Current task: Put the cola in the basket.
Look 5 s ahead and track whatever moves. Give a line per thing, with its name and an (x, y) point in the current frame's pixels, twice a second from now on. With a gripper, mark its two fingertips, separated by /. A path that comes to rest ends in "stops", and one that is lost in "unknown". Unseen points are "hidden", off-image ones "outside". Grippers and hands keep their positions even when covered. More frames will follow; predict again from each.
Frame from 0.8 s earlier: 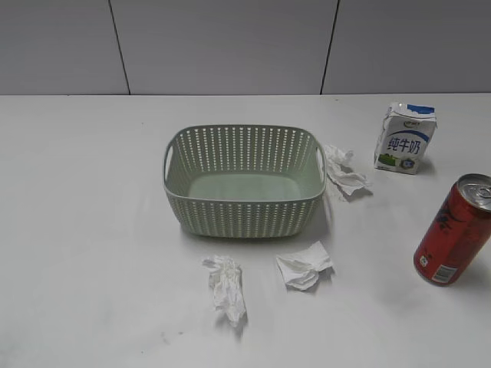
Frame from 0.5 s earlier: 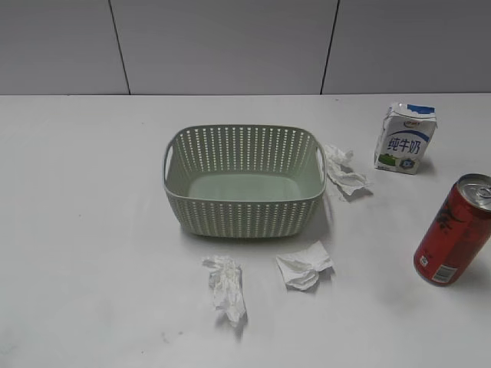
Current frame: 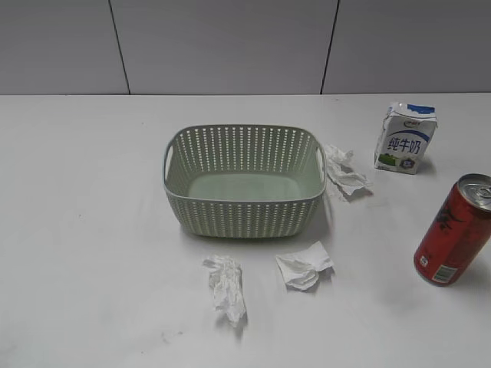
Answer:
red cola can: (456, 230) (456, 230) (456, 230) (456, 230) (456, 230) (457, 231) (461, 211) (431, 136) (308, 74) (269, 115) (253, 161)
robot's right gripper: outside outside outside (471, 174)/outside (460, 199)/outside (451, 222)/outside (453, 214)/outside (429, 125)/(471, 118) (295, 47)/(334, 35) (239, 159)/(269, 141) (239, 163)/(269, 145)

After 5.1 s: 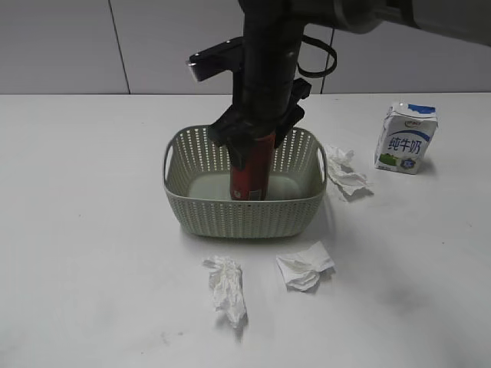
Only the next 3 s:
robot's right gripper: (238, 164)/(269, 145) (236, 130)/(277, 109) (348, 46)/(396, 41) (465, 56)/outside outside outside outside

